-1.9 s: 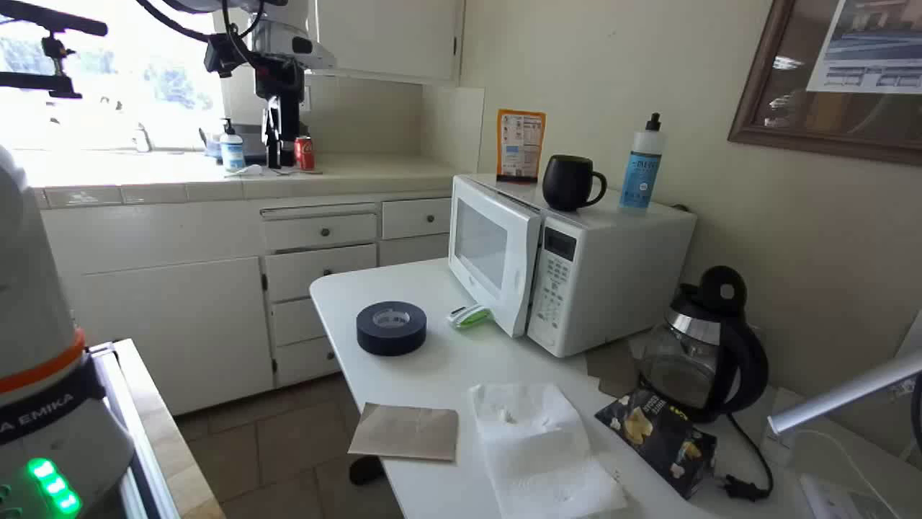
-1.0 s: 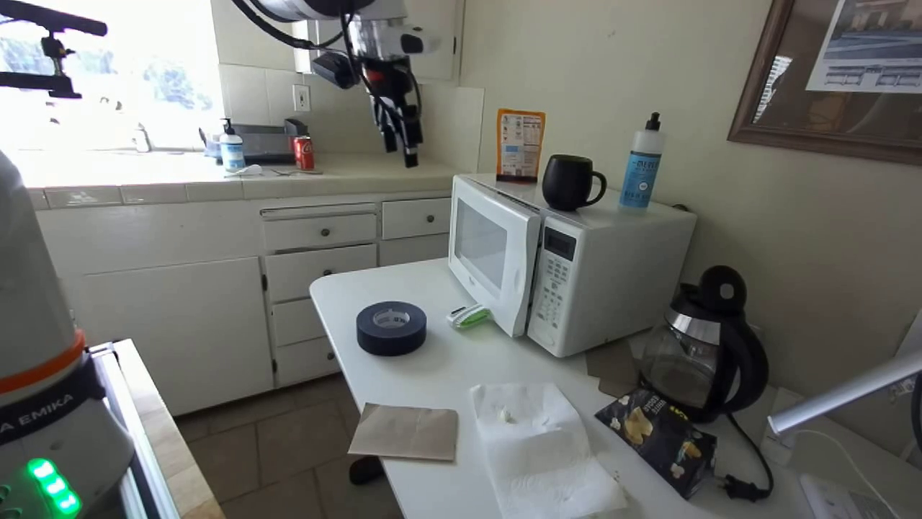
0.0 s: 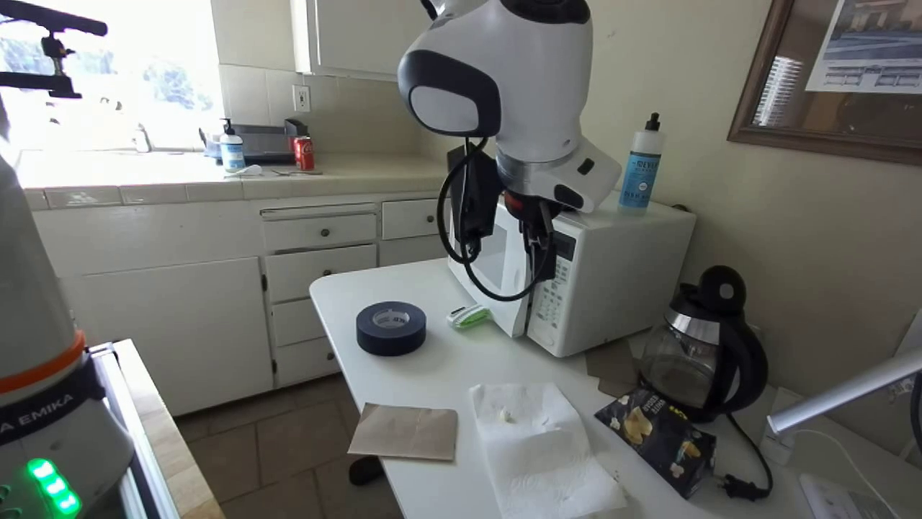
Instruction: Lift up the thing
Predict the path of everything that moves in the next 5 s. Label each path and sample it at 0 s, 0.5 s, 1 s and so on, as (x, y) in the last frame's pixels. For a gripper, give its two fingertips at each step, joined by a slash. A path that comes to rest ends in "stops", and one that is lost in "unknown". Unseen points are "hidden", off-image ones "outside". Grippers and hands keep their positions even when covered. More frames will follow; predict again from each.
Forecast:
gripper: (537, 279)/(524, 234) (555, 270)/(539, 227) (633, 311)/(609, 264) (735, 418)/(705, 355) (767, 435)/(733, 370) (767, 433)/(733, 371) (788, 455)/(752, 391) (789, 437)/(757, 381) (781, 428)/(758, 383) (768, 396)/(760, 376) (750, 366)/(746, 355)

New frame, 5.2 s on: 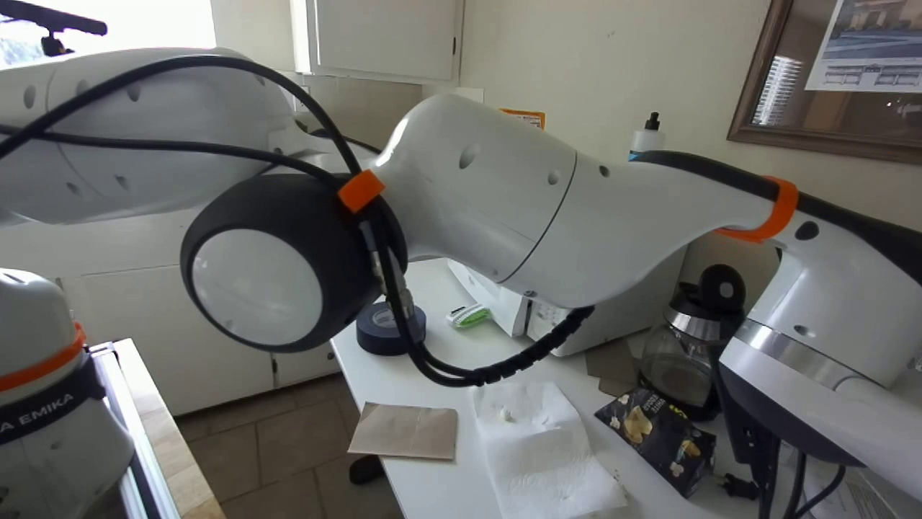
gripper: (747, 352)/(744, 343) (757, 329)/(755, 318) (760, 298)/(758, 286) (770, 273)/(769, 260) (783, 249)/(782, 230) (797, 220)/(798, 202) (816, 195)/(817, 174) (817, 194)/(818, 173) (782, 248)/(780, 224) (800, 287)/(789, 226) (806, 302)/(772, 228)

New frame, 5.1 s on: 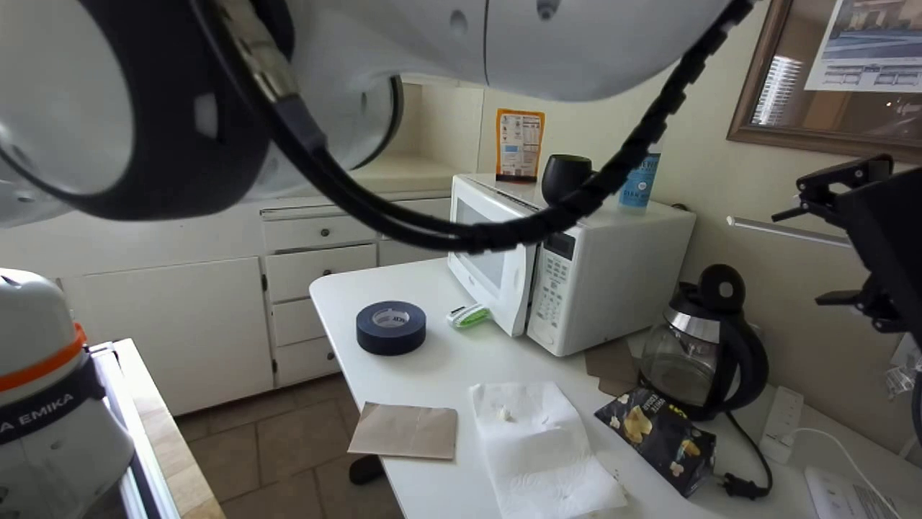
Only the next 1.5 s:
gripper: (820, 301)/(779, 226) outside/(834, 192) outside/(849, 181) outside/(836, 162)

